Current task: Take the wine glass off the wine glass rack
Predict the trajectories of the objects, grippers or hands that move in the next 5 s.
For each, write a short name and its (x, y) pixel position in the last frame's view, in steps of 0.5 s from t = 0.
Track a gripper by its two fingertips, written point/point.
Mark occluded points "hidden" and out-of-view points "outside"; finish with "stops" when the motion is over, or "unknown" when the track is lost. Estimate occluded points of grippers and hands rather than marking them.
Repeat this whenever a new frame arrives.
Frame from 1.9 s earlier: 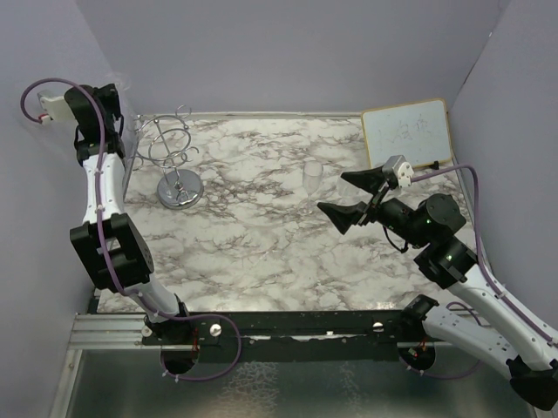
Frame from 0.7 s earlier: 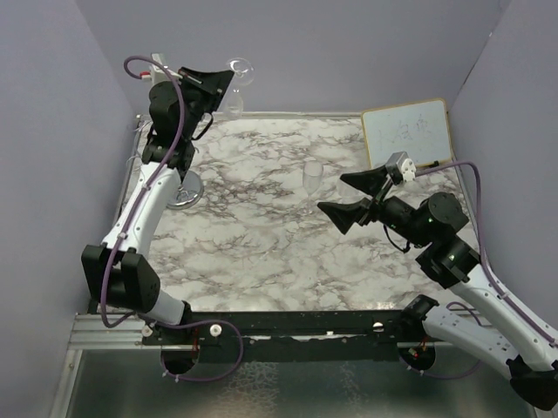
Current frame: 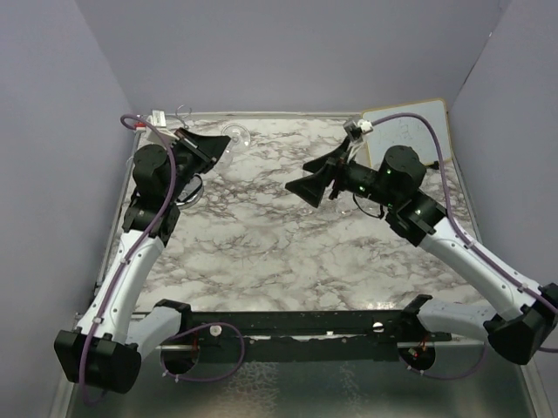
clear wine glass: (229, 148) (237, 173) (245, 179) (248, 180) (254, 171) (257, 171) (262, 178) (267, 184) stops
robot's left gripper: (228, 137)/(228, 137) (232, 167)/(233, 167) (239, 175)/(239, 174) (241, 177)/(241, 177) (225, 165)/(242, 171) (226, 168)/(245, 173) (242, 179)/(257, 181) (253, 182)/(266, 182) (263, 178)/(274, 178) (262, 174)/(274, 173) (263, 174)/(273, 173)
robot's right gripper: (286, 184)/(303, 166) (257, 178)/(268, 173) (251, 177)/(254, 177) (252, 181)/(253, 181) (266, 189)/(267, 187) (290, 218)/(289, 215) (293, 221)/(293, 219) (292, 225)/(292, 223) stops

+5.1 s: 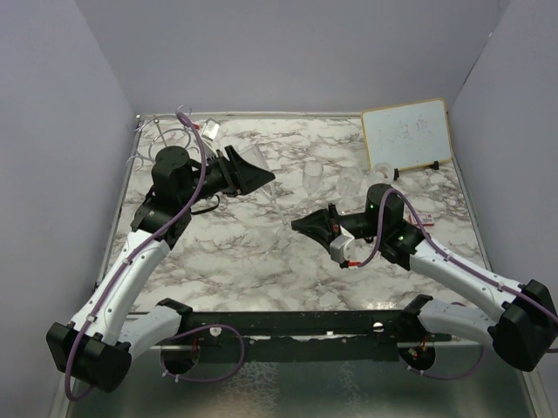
clear wine glass: (267, 184) (262, 178) (255, 171) (248, 165) (259, 163) (271, 167) (281, 172) (280, 183) stops
robot's left gripper: (263, 174)/(273, 173) (259, 169)/(270, 169) (250, 158)/(264, 160) (242, 151)/(258, 155) (256, 152)/(271, 160) (269, 151)/(283, 162) (281, 158)/(293, 170) (279, 174)/(290, 186) (279, 178)/(291, 190) (269, 173)/(292, 189) (261, 172)/(286, 188)
robot's right gripper: (292, 228)/(291, 226) (293, 232)/(291, 217) (308, 237)/(310, 199) (322, 209)/(344, 171) (338, 190)/(368, 159) (347, 181)/(381, 153) (353, 180)/(388, 152) stops

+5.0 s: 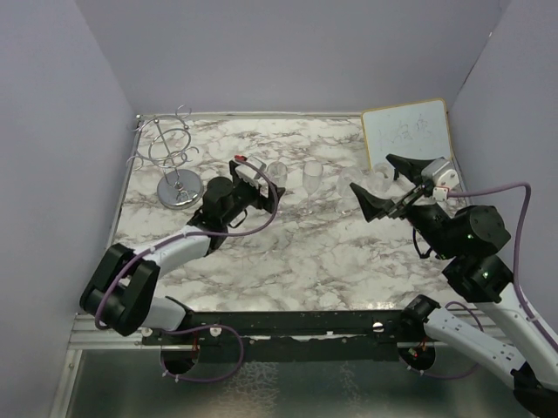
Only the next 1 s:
robot's left gripper: (260, 173)/(285, 188) (236, 171)/(266, 183) (186, 131)/(224, 138)
robot's right gripper: (352, 181)/(386, 154) (358, 163)/(396, 151) (381, 155)/(421, 145)

